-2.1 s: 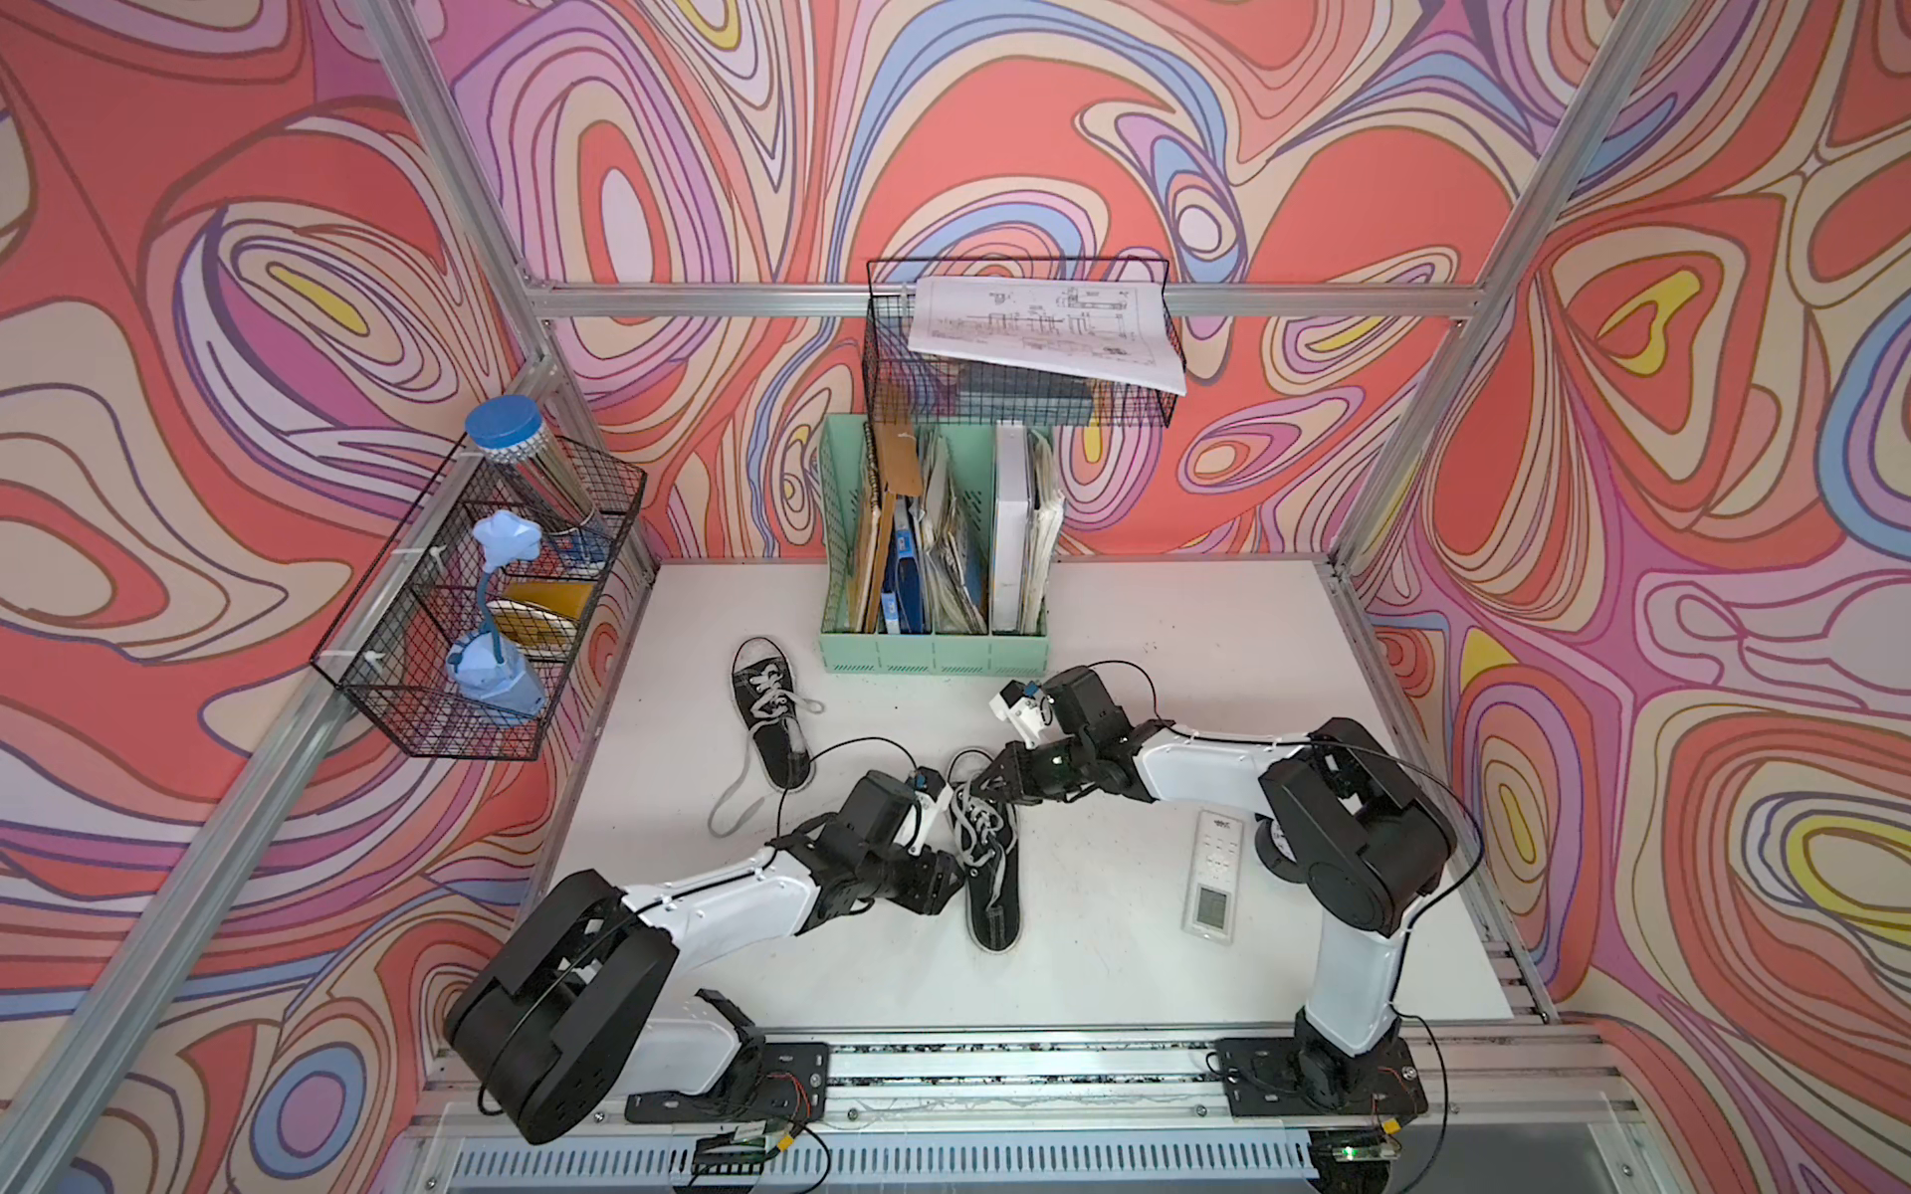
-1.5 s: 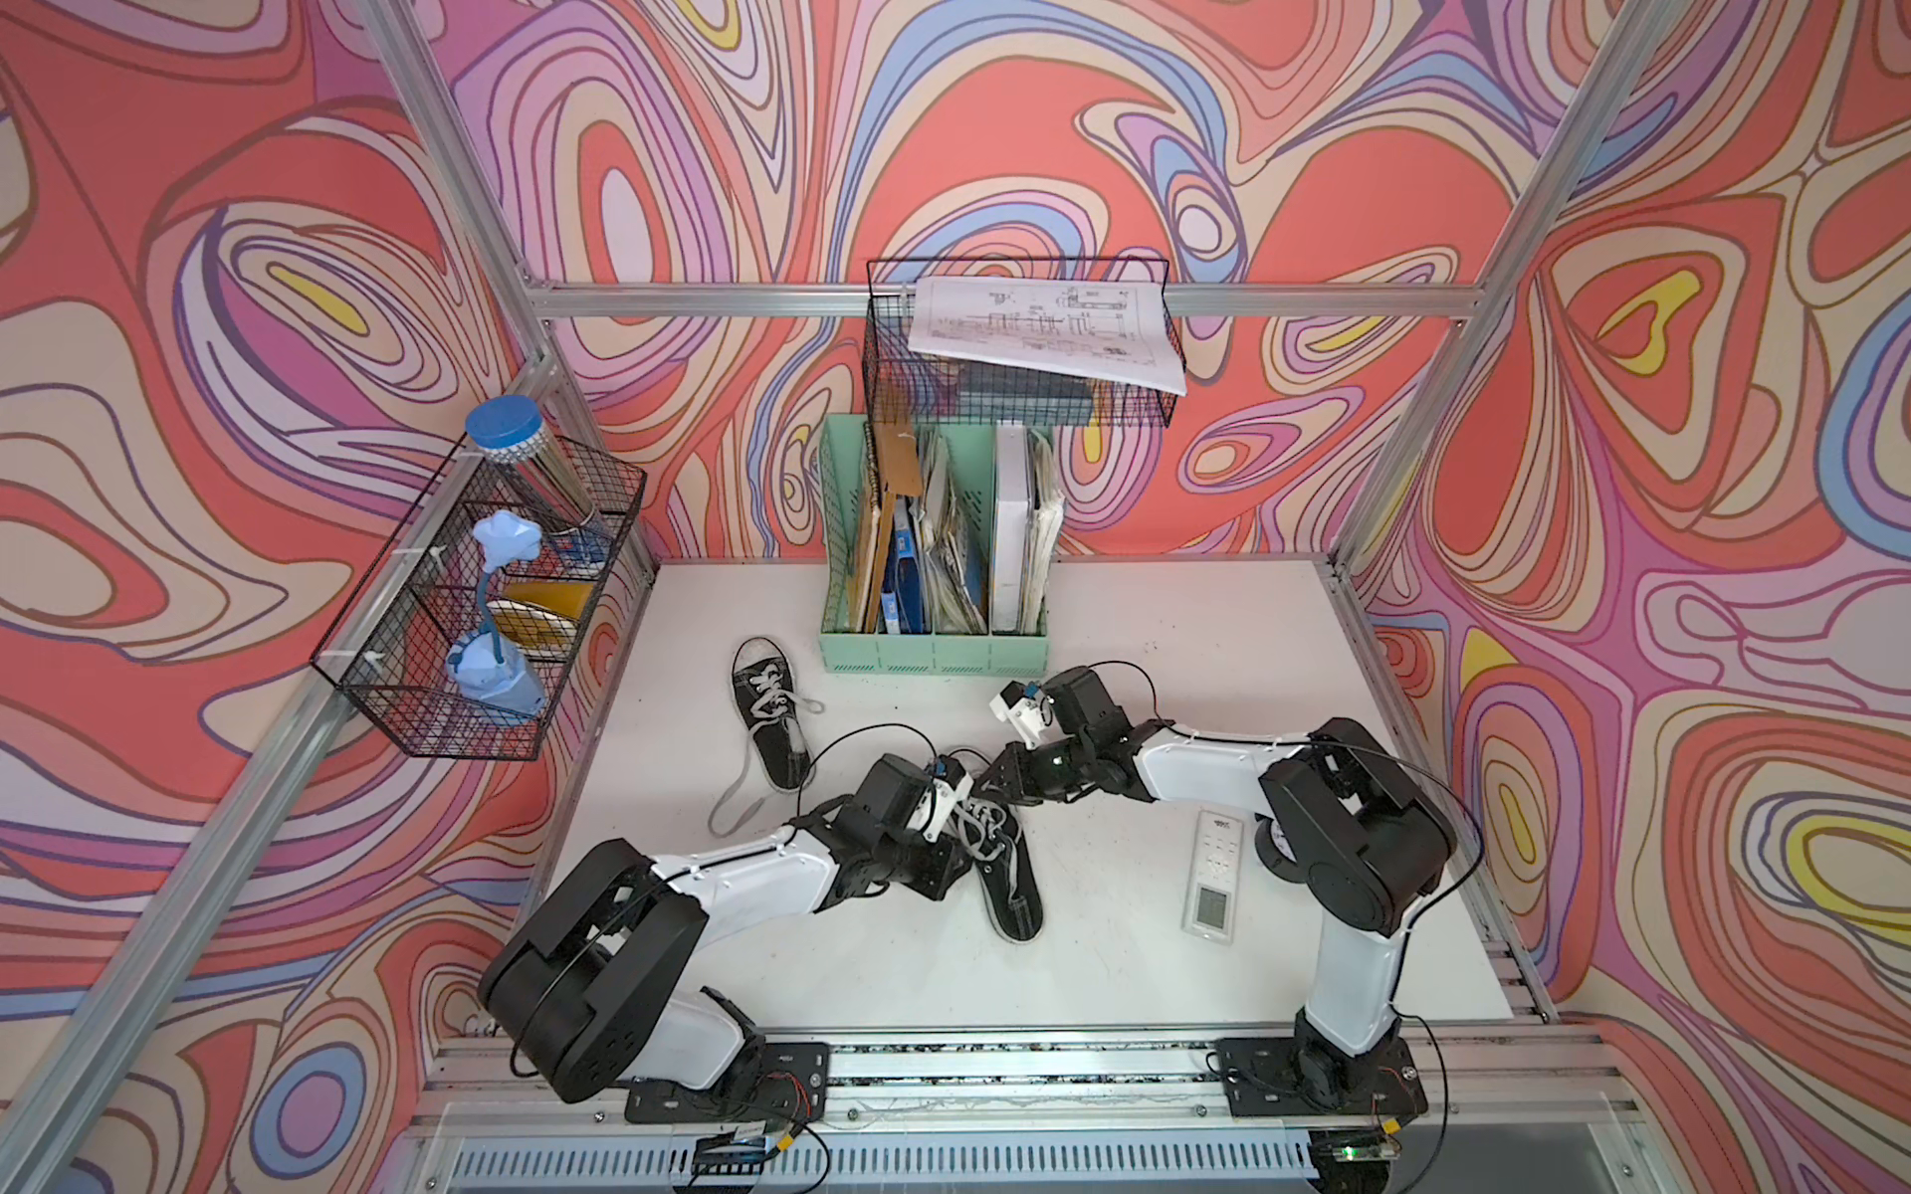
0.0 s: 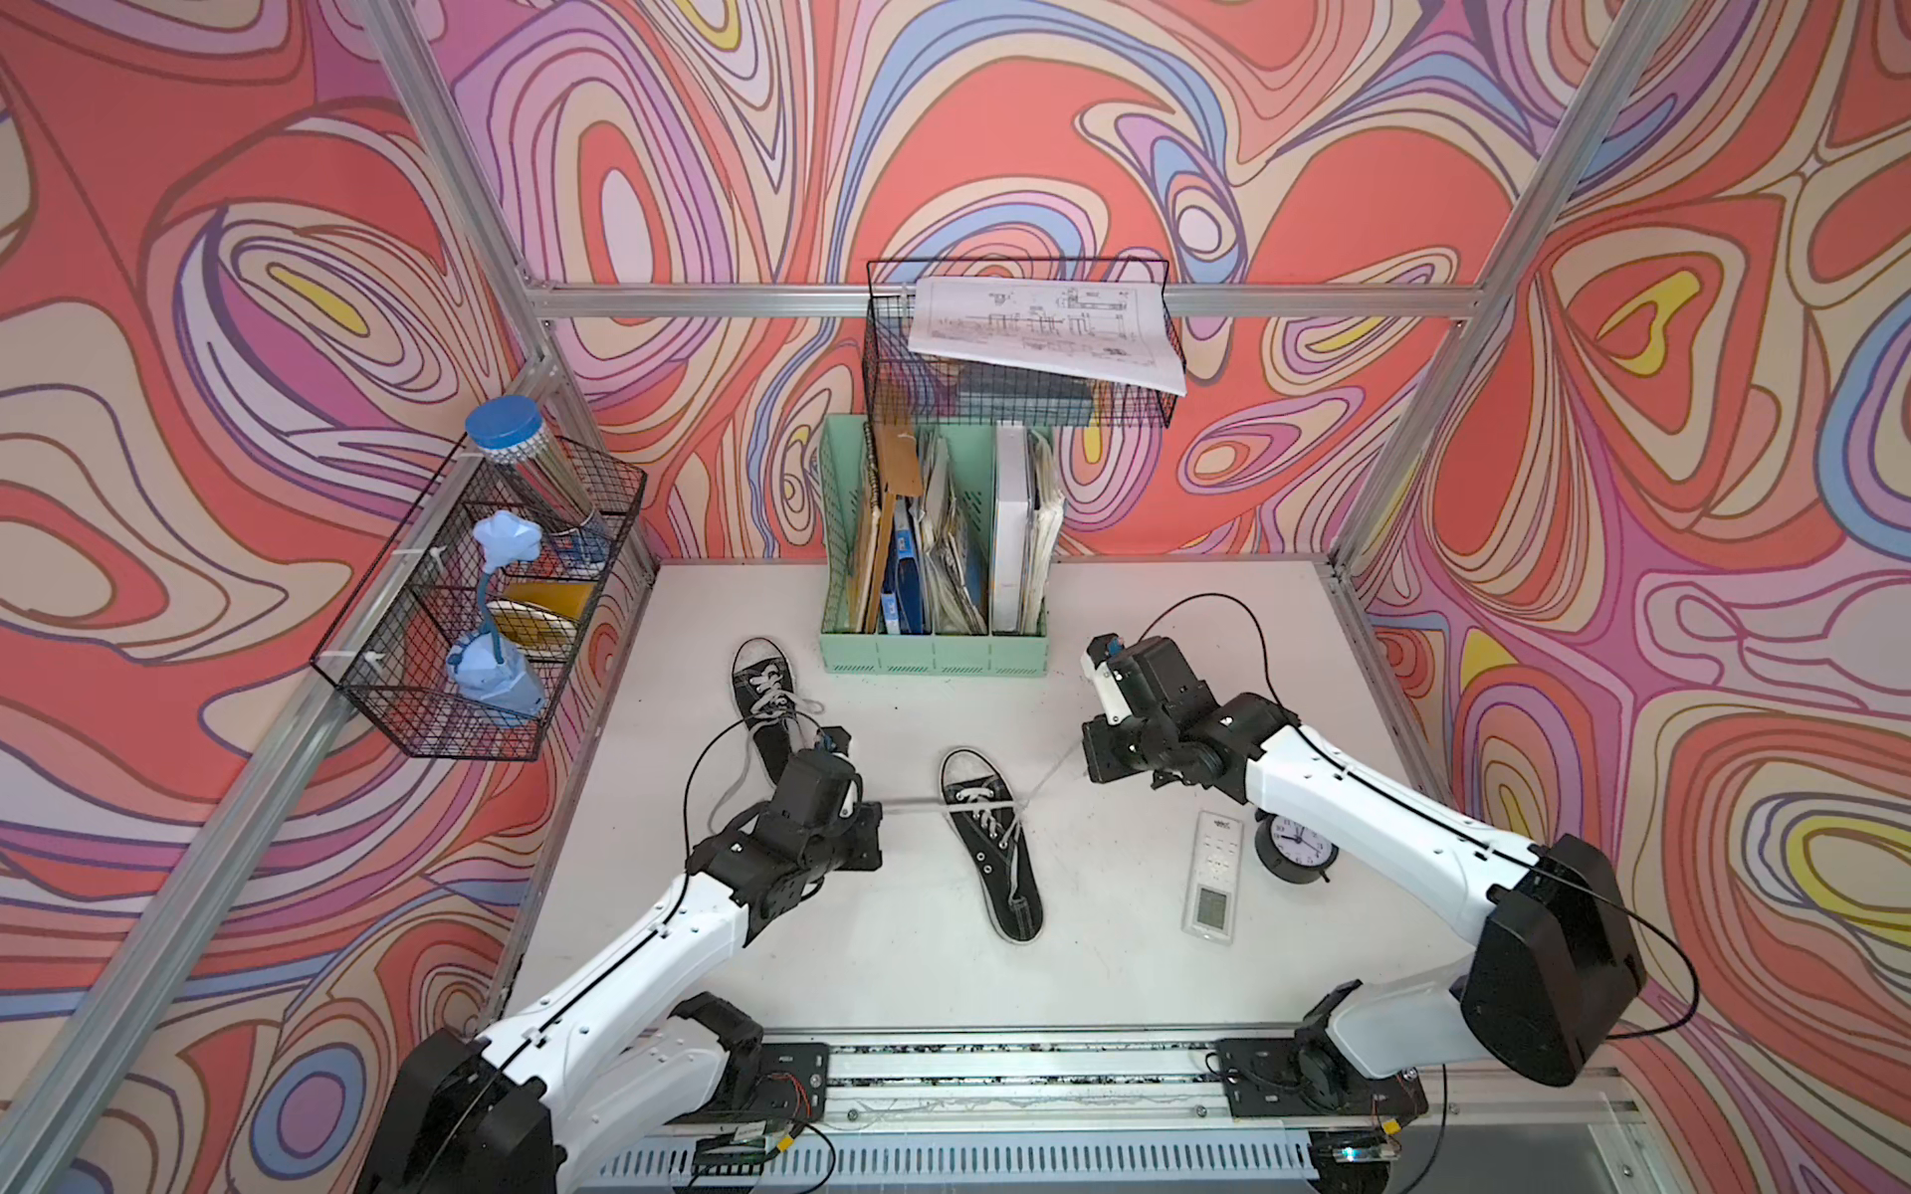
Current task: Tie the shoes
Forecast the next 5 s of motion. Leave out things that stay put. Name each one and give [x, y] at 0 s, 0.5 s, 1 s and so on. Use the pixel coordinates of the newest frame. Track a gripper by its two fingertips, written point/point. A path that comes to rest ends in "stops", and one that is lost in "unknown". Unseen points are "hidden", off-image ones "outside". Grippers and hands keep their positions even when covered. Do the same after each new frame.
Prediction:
robot's left gripper: [870, 821]/[872, 821] [816, 832]/[818, 832] [804, 827]/[805, 827] [851, 794]/[852, 794] [896, 742]/[897, 742] [901, 751]/[902, 751] [898, 752]/[900, 752] [898, 815]/[899, 815] [937, 887]/[938, 888] [936, 876]/[966, 887] [948, 835]/[982, 851]
robot's right gripper: [1088, 742]/[1092, 741] [1133, 795]/[1138, 795] [1135, 815]/[1139, 814] [1101, 817]/[1127, 815] [1000, 806]/[1027, 784] [956, 836]/[967, 818] [960, 828]/[966, 819] [969, 814]/[971, 810] [990, 792]/[992, 790] stops

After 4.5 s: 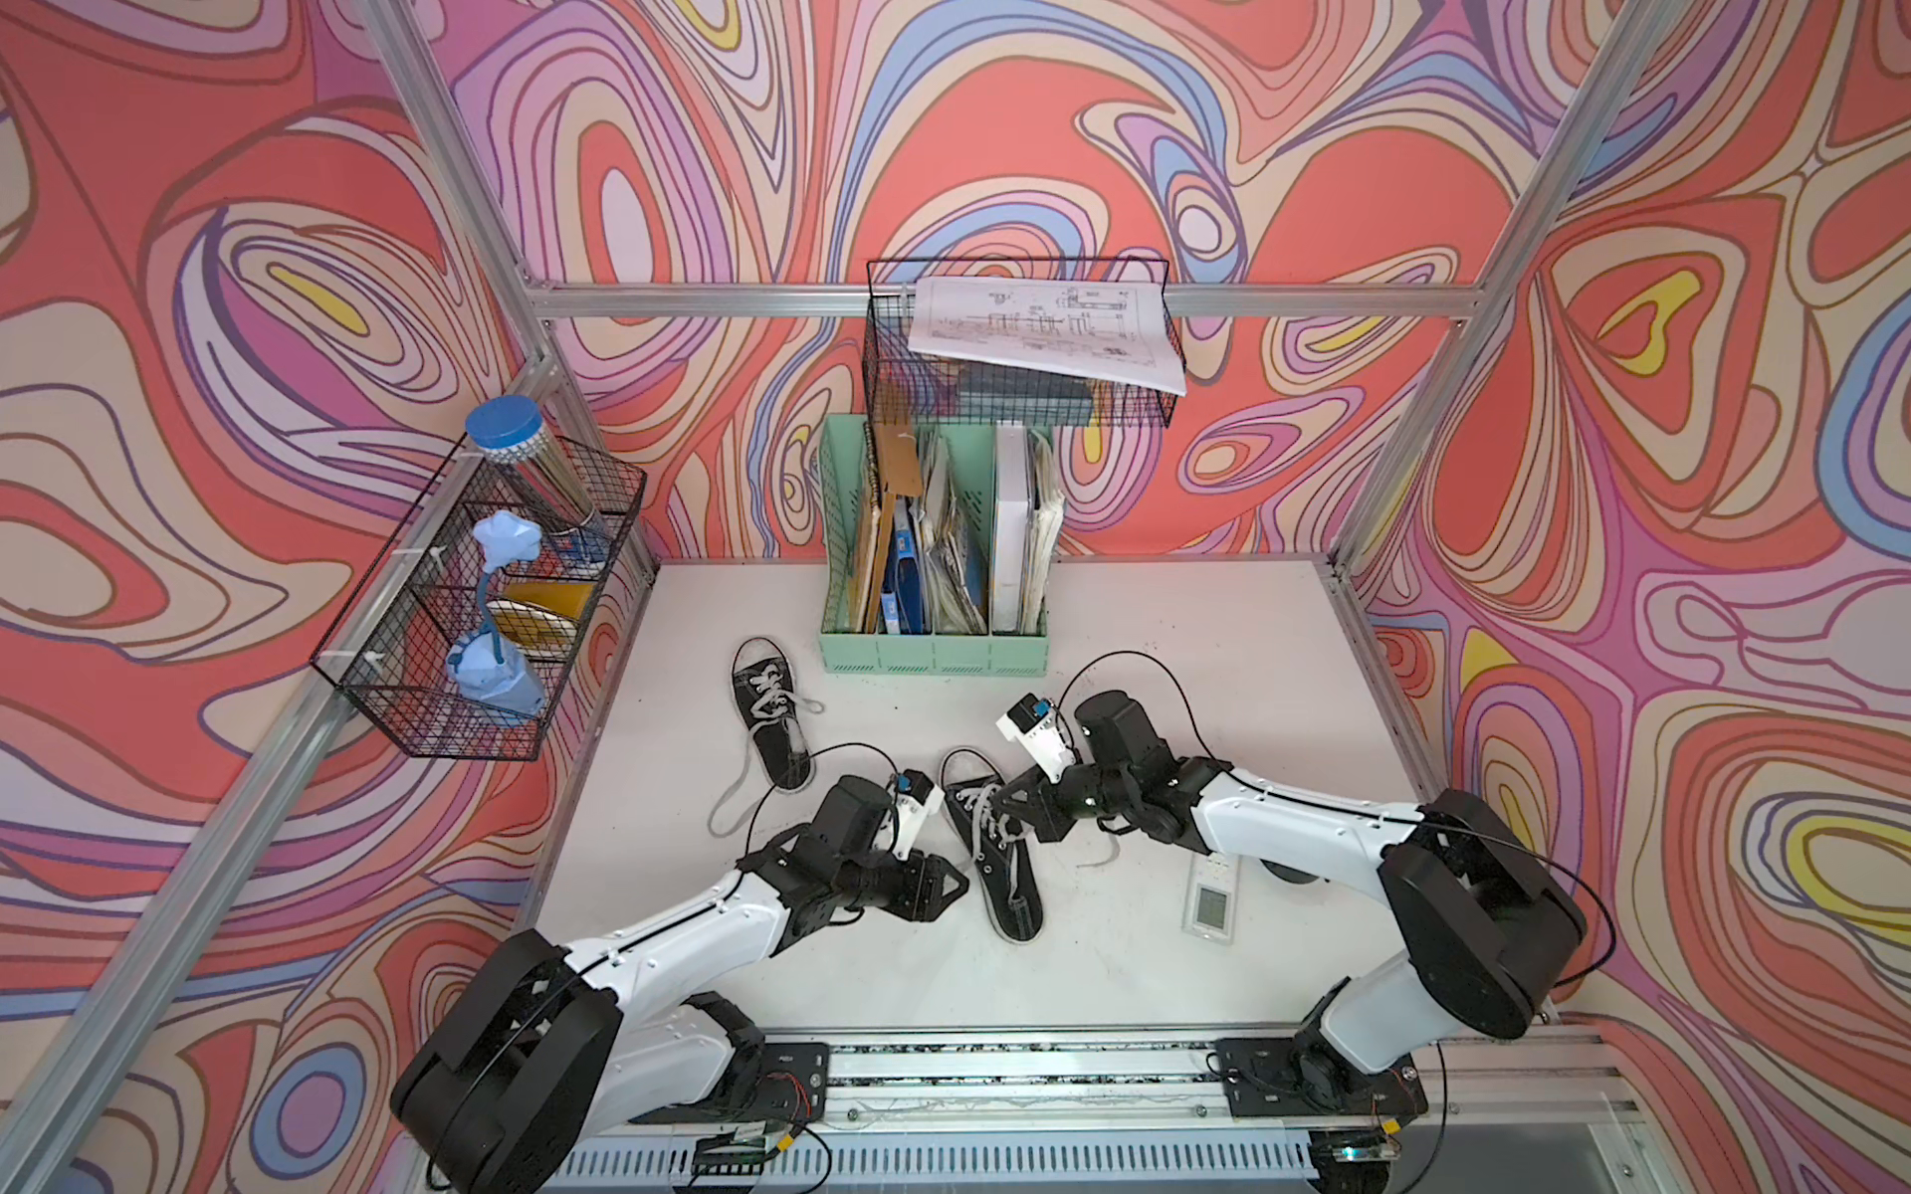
robot's left gripper: [936, 876]/[966, 887] [948, 835]/[982, 851] [976, 827]/[1001, 837] [986, 810]/[1011, 821] [960, 848]/[987, 862] [949, 807]/[1002, 832] [973, 802]/[1014, 822] [994, 814]/[1011, 822] [1011, 815]/[1013, 816] [1004, 825]/[1006, 825] [999, 827]/[1001, 828]
robot's right gripper: [994, 802]/[996, 800] [995, 802]/[997, 800] [996, 794]/[999, 793] [998, 792]/[1001, 792] [996, 789]/[998, 788] [996, 791]/[998, 790] [995, 789]/[998, 788] [996, 789]/[998, 789] [999, 792]/[1005, 790] [1050, 790]/[1078, 787] [1060, 815]/[1096, 819]

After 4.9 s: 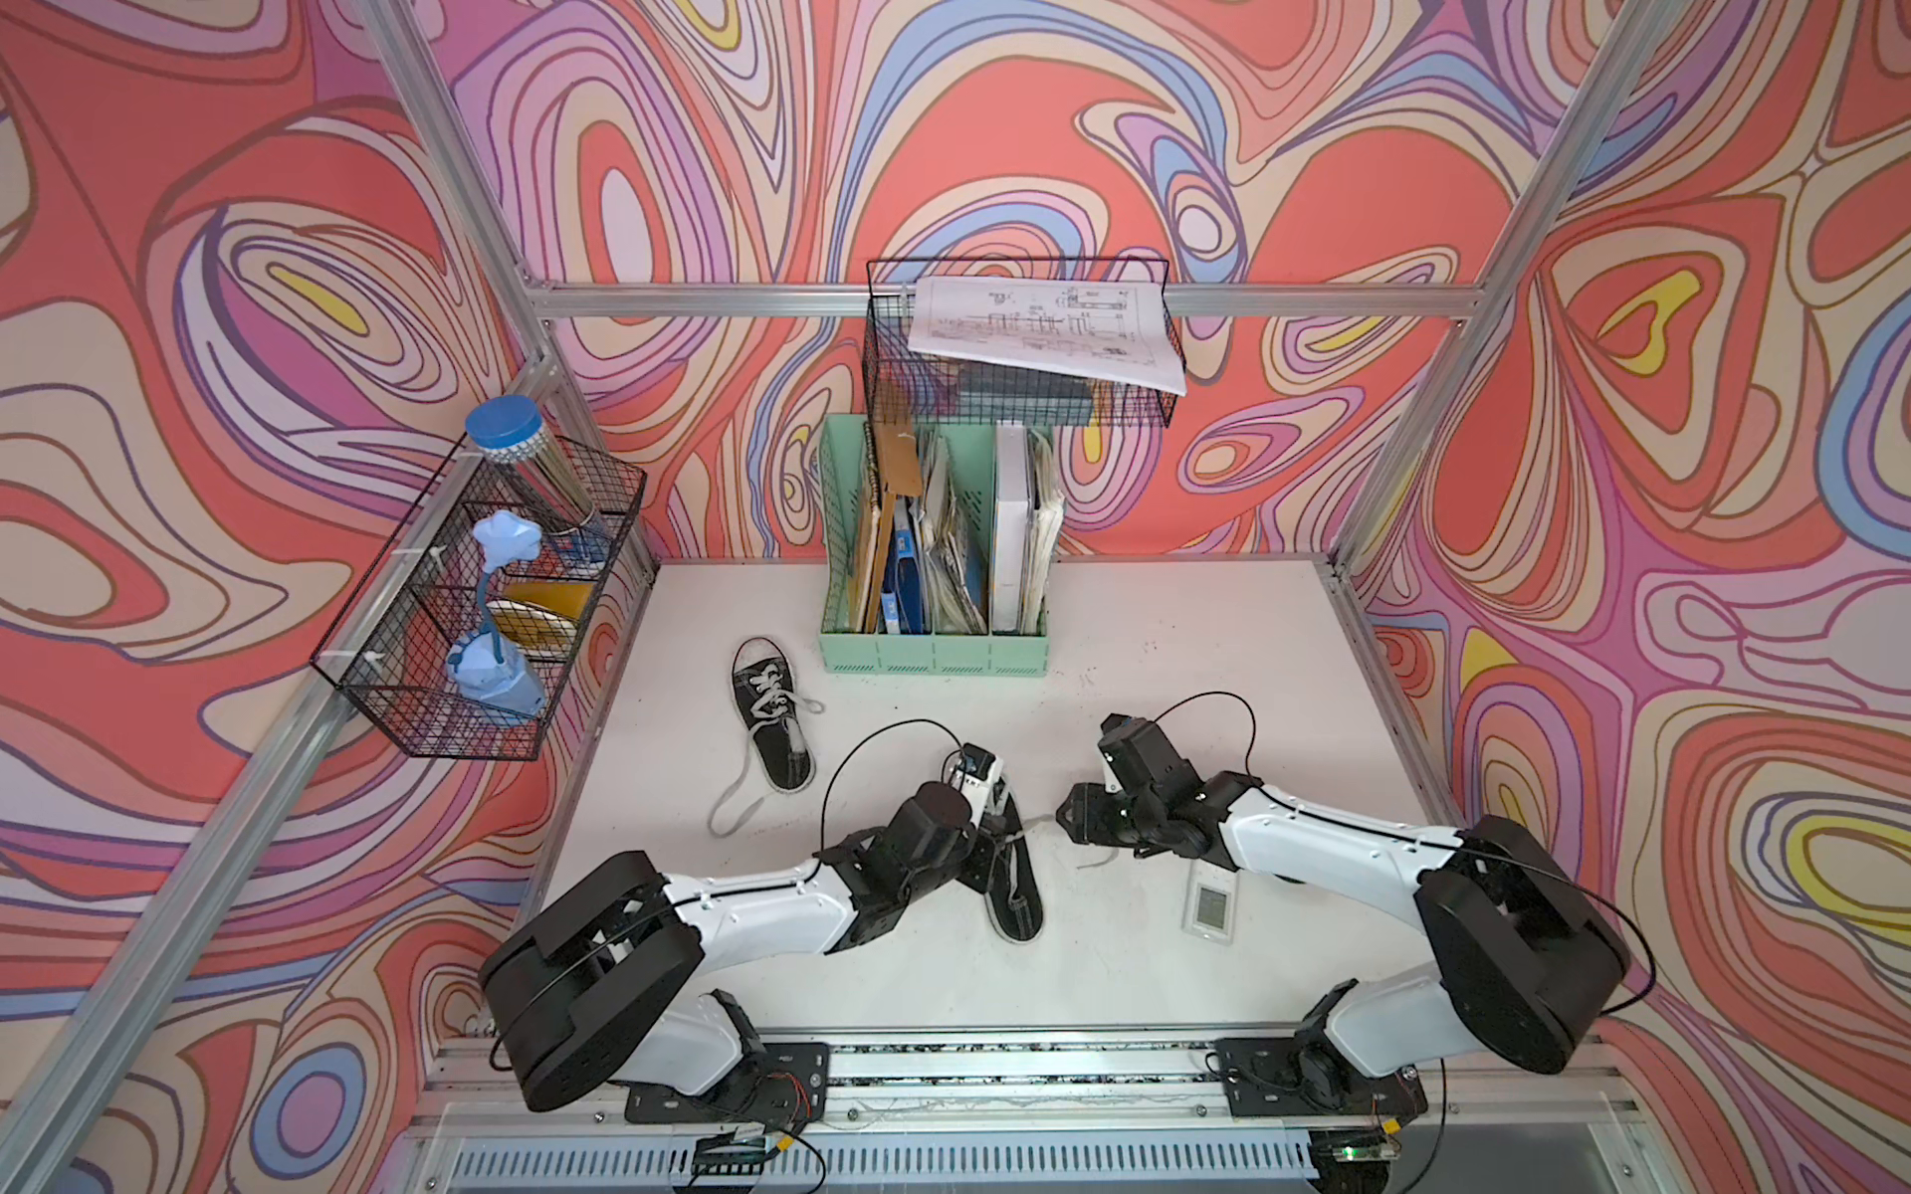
robot's left gripper: [1003, 822]/[1004, 823] [999, 827]/[1001, 827] [996, 829]/[997, 830] [990, 830]/[992, 831] [989, 829]/[990, 830] [990, 829]/[991, 830] [986, 827]/[988, 827] [991, 830]/[992, 831] [995, 836]/[997, 836] [995, 830]/[997, 831] [948, 812]/[984, 825]
robot's right gripper: [1061, 816]/[1096, 819] [1060, 804]/[1091, 809] [1062, 789]/[1066, 789] [1012, 748]/[1016, 748] [936, 742]/[938, 742] [958, 765]/[971, 764] [991, 750]/[1009, 751] [1005, 771]/[1025, 771] [966, 797]/[986, 798] [970, 805]/[973, 805] [979, 807]/[981, 807]

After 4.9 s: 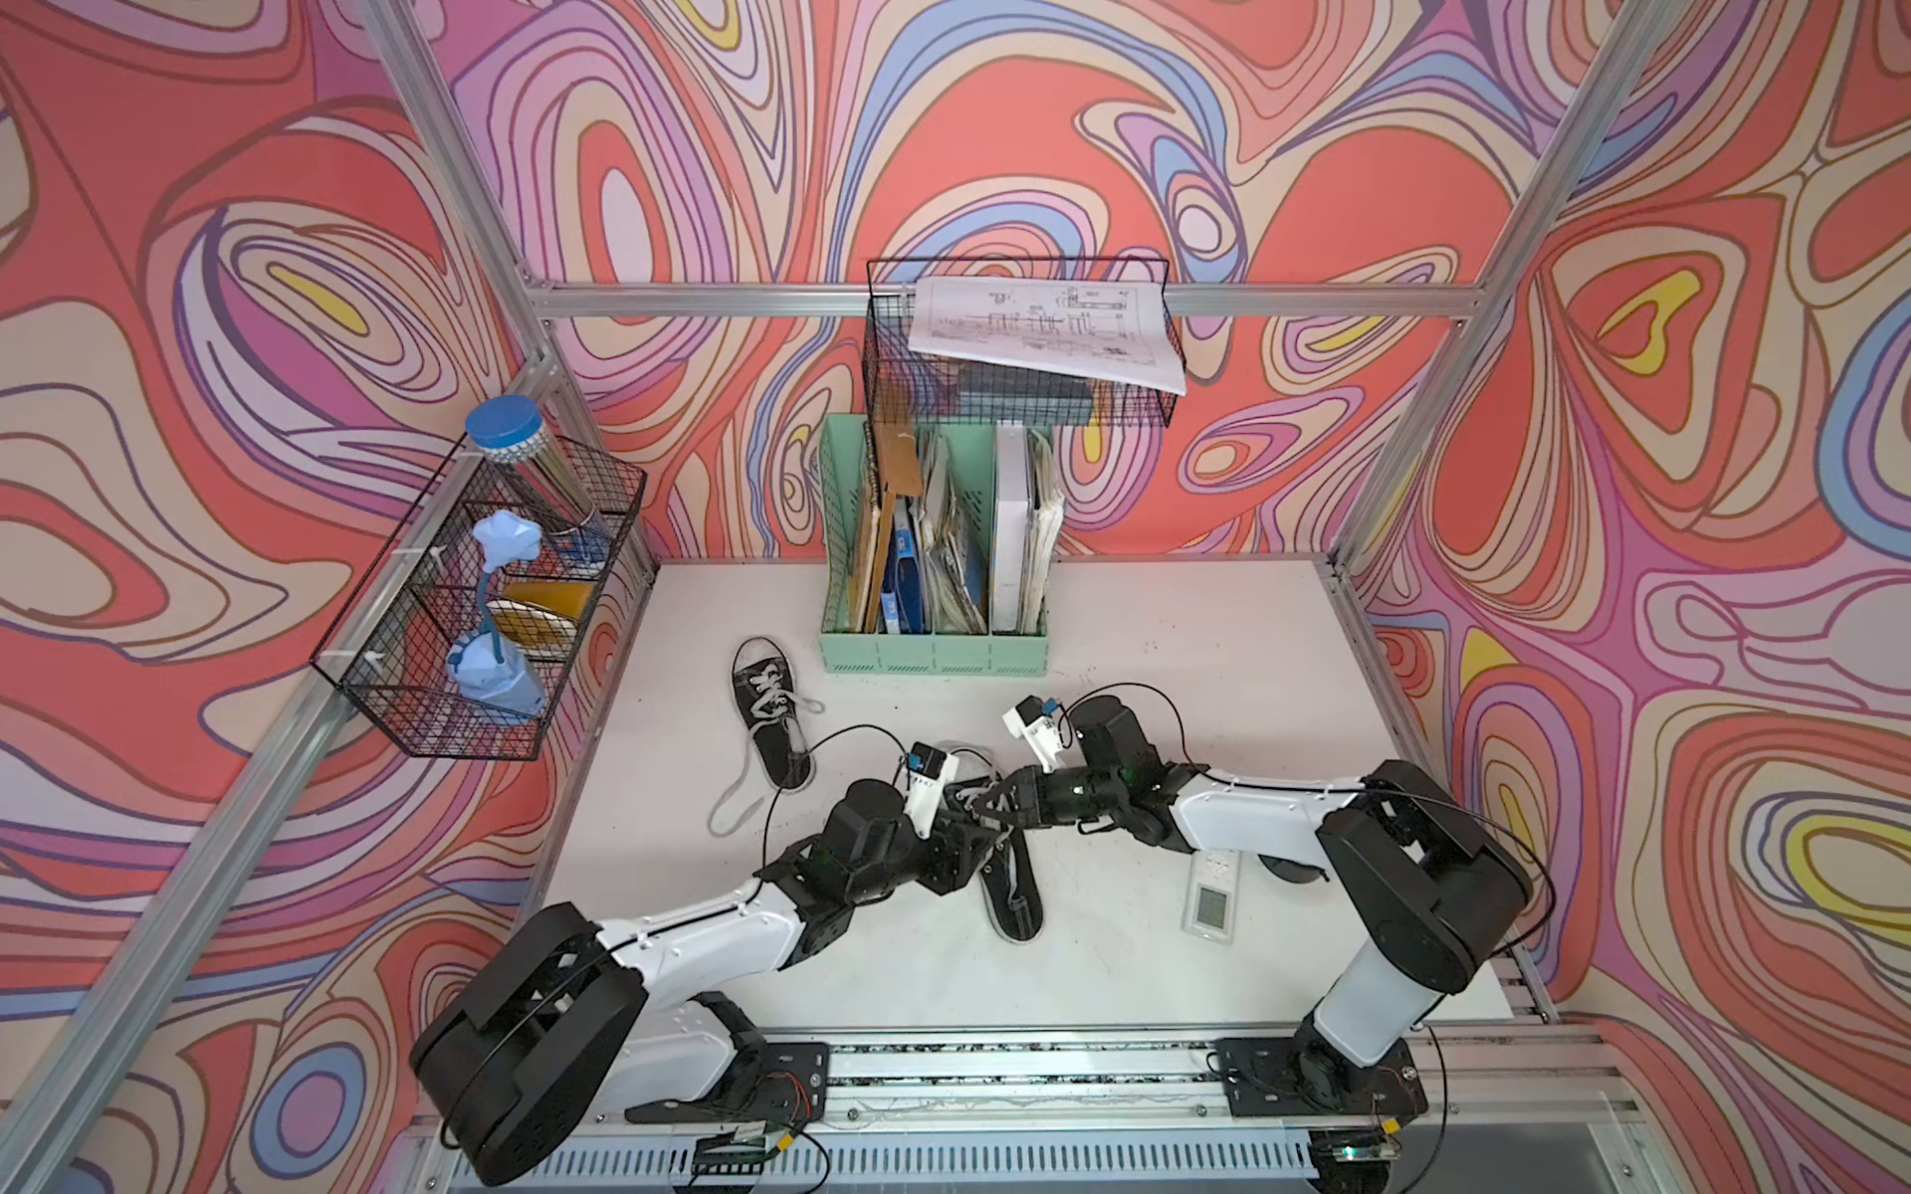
robot's left gripper: [962, 821]/[995, 836] [915, 764]/[954, 761] [935, 737]/[977, 742] [954, 736]/[998, 750] [928, 733]/[966, 743] [917, 747]/[945, 753] [932, 753]/[939, 754] [926, 724]/[927, 724] [888, 720]/[890, 721] [924, 795]/[925, 795] [957, 832]/[959, 832]

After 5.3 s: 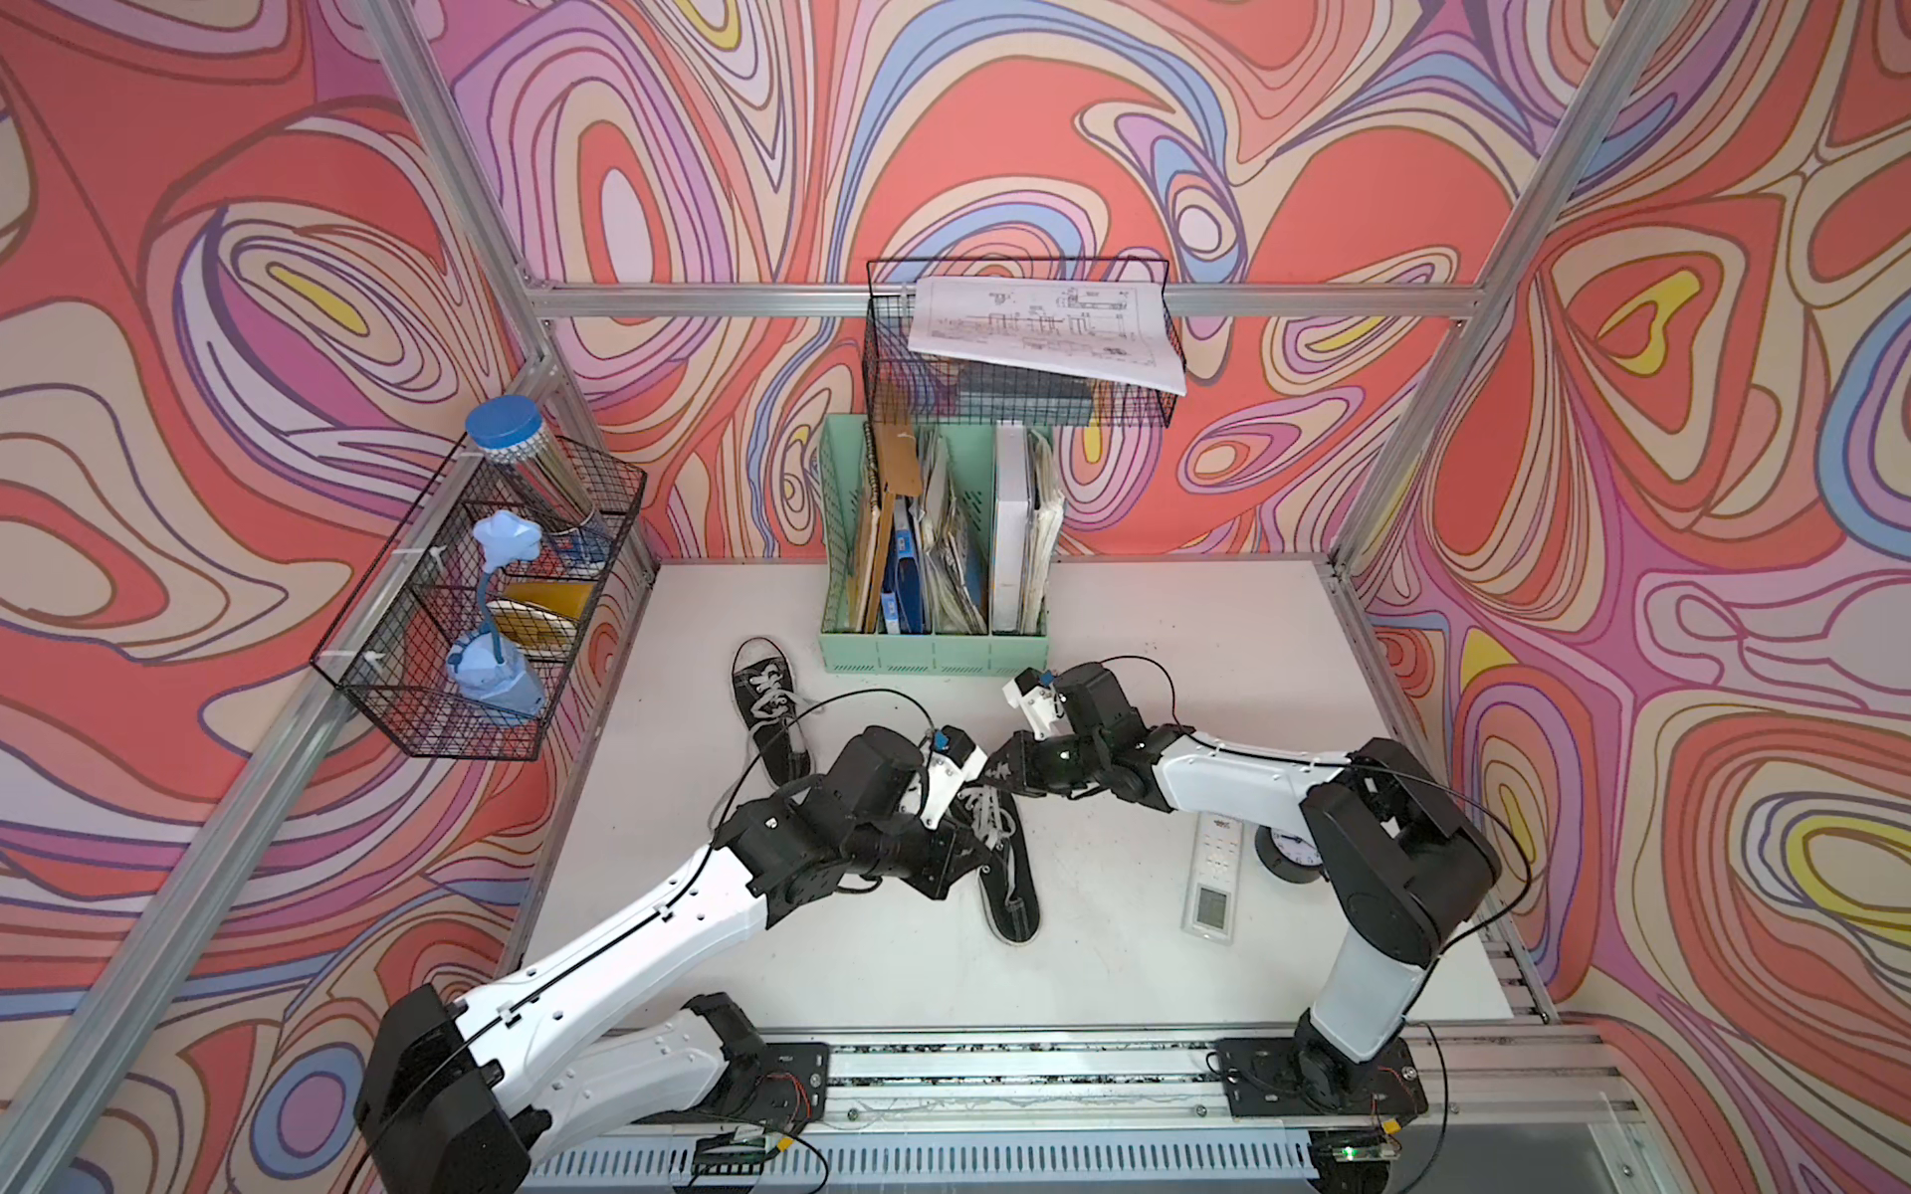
robot's left gripper: [985, 855]/[987, 856] [1032, 861]/[1033, 862] [1073, 852]/[1074, 853] [1064, 843]/[1085, 864] [1027, 838]/[1056, 873] [959, 840]/[995, 872] [969, 838]/[996, 861] [973, 825]/[1003, 846] [988, 811]/[1015, 828] stops

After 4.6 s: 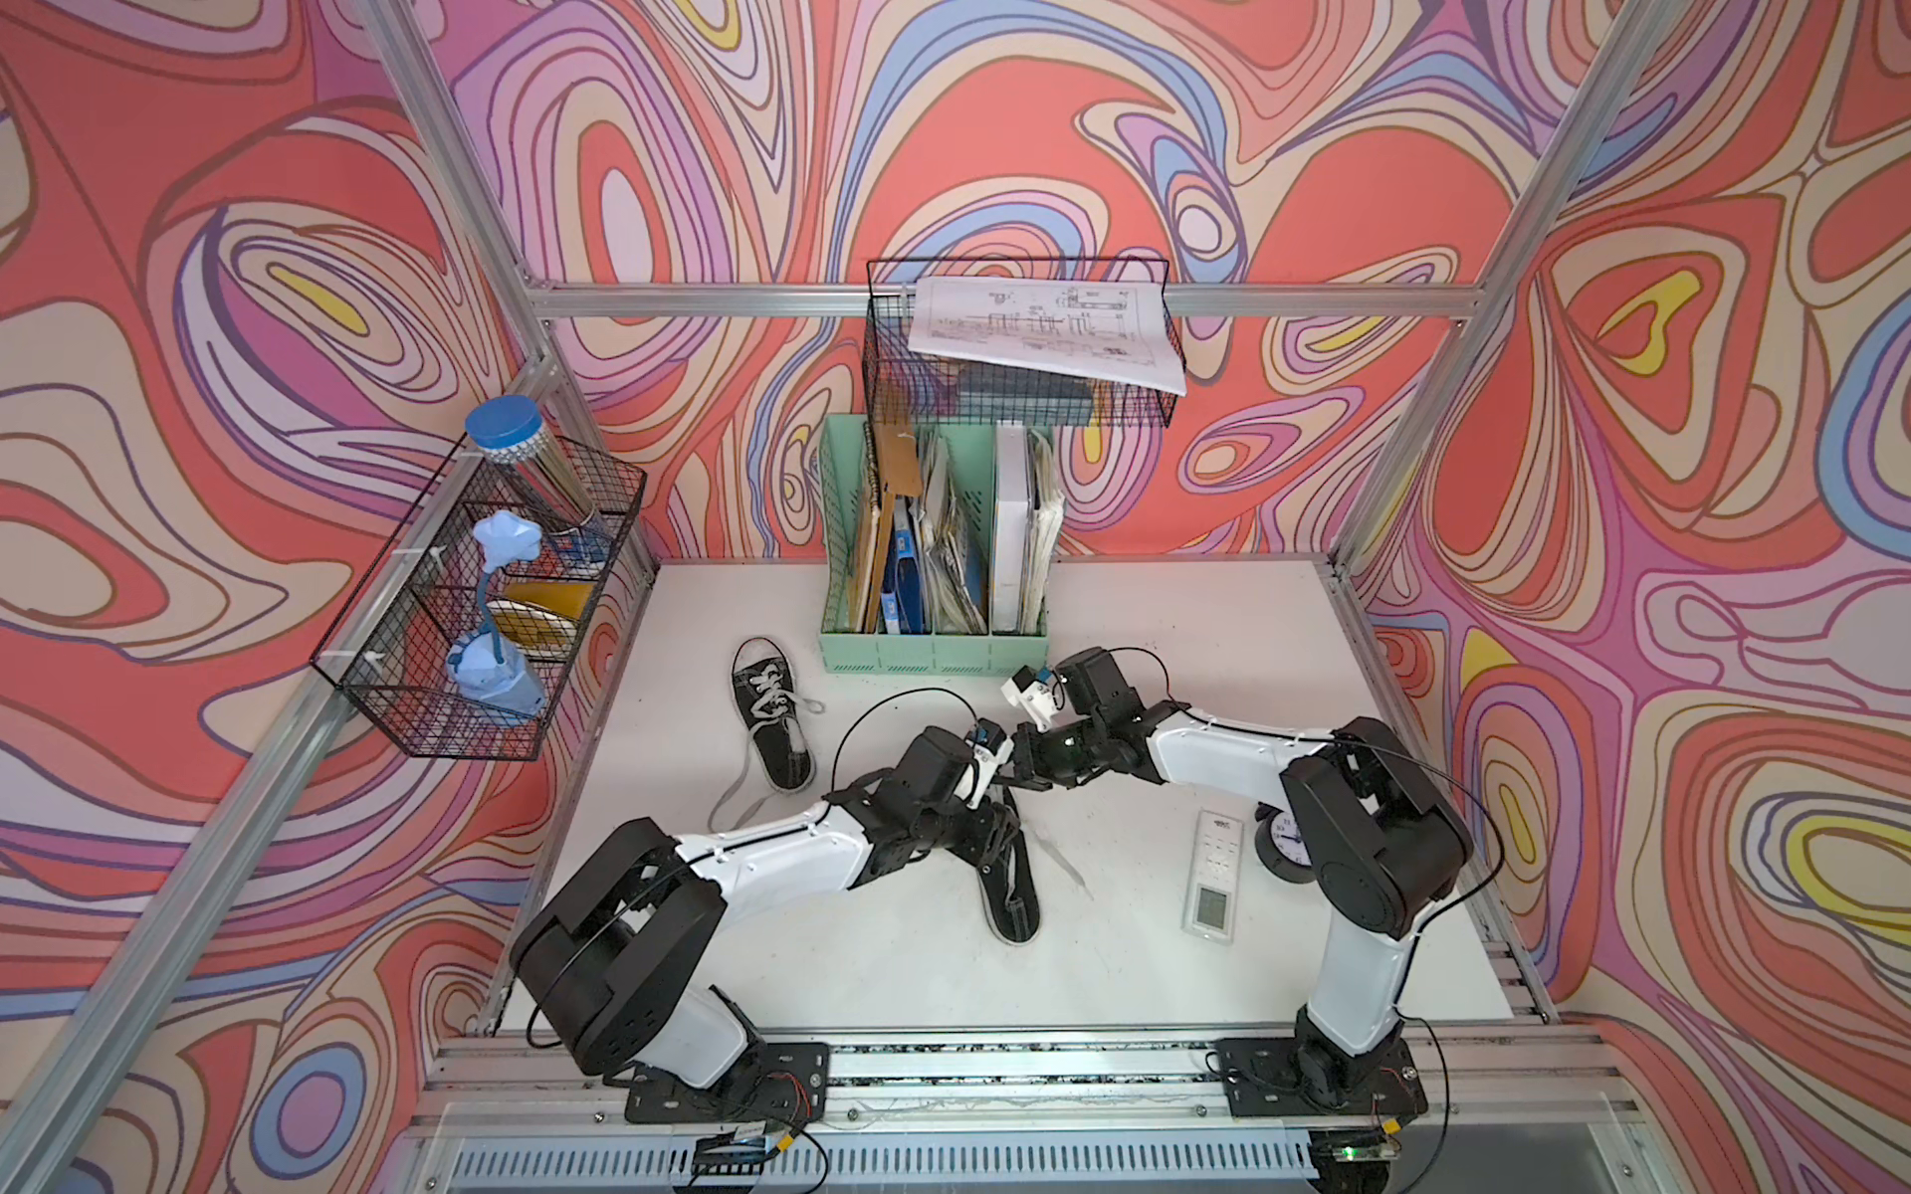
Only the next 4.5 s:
robot's right gripper: [981, 776]/[984, 777] [981, 774]/[984, 775] [981, 773]/[984, 774] [984, 773]/[987, 774] [987, 772]/[990, 773] [986, 772]/[988, 772] [993, 772]/[1003, 774] [1025, 755]/[1060, 755] [1008, 813]/[1038, 810] [1002, 818]/[1016, 816]

